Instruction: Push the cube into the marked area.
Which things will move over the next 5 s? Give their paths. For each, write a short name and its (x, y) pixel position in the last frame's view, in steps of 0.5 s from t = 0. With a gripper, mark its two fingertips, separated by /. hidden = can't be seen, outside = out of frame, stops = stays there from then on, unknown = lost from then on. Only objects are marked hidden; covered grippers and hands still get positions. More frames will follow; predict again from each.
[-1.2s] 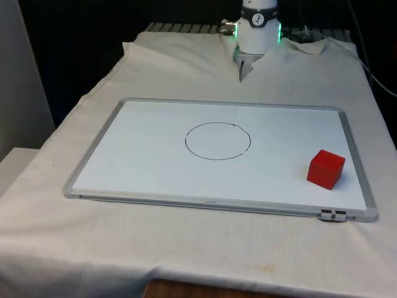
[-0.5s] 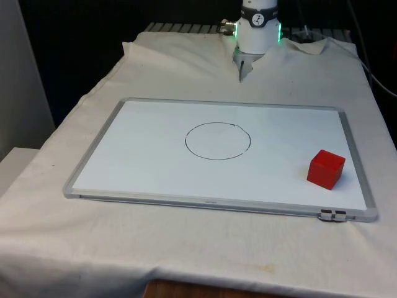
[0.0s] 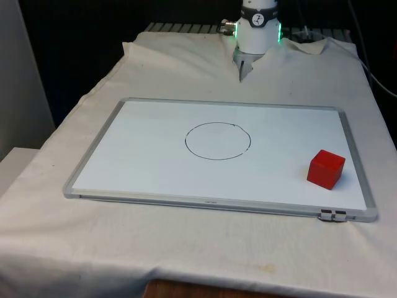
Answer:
red cube: (326, 169) (326, 169) (326, 169) (326, 169) (326, 169) (326, 169) (324, 169) (319, 167) (302, 164) (283, 162) (265, 158)
black robot gripper: outside outside (333, 41)/(338, 41) (359, 77)/(364, 78) (393, 119)/(396, 120) (382, 143)/(388, 143) (362, 162)/(367, 163) (342, 178)/(346, 178) (321, 175)/(325, 176) (299, 171)/(303, 172) (279, 168)/(283, 169)

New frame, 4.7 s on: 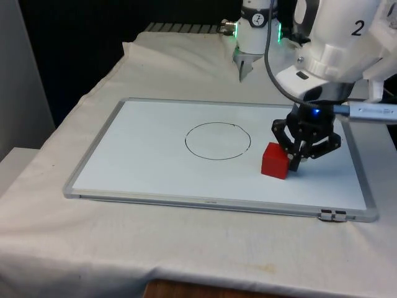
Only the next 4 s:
red cube: (276, 161) (258, 156) (247, 154) (234, 147) (224, 140) (221, 136) stops
black robot gripper: (290, 169)/(295, 171) (272, 166)/(276, 168) (257, 163)/(262, 165) (240, 161)/(244, 162) (224, 154)/(227, 156) (212, 148)/(216, 150) (210, 142)/(214, 143) (212, 134)/(216, 136) (213, 130)/(217, 132)

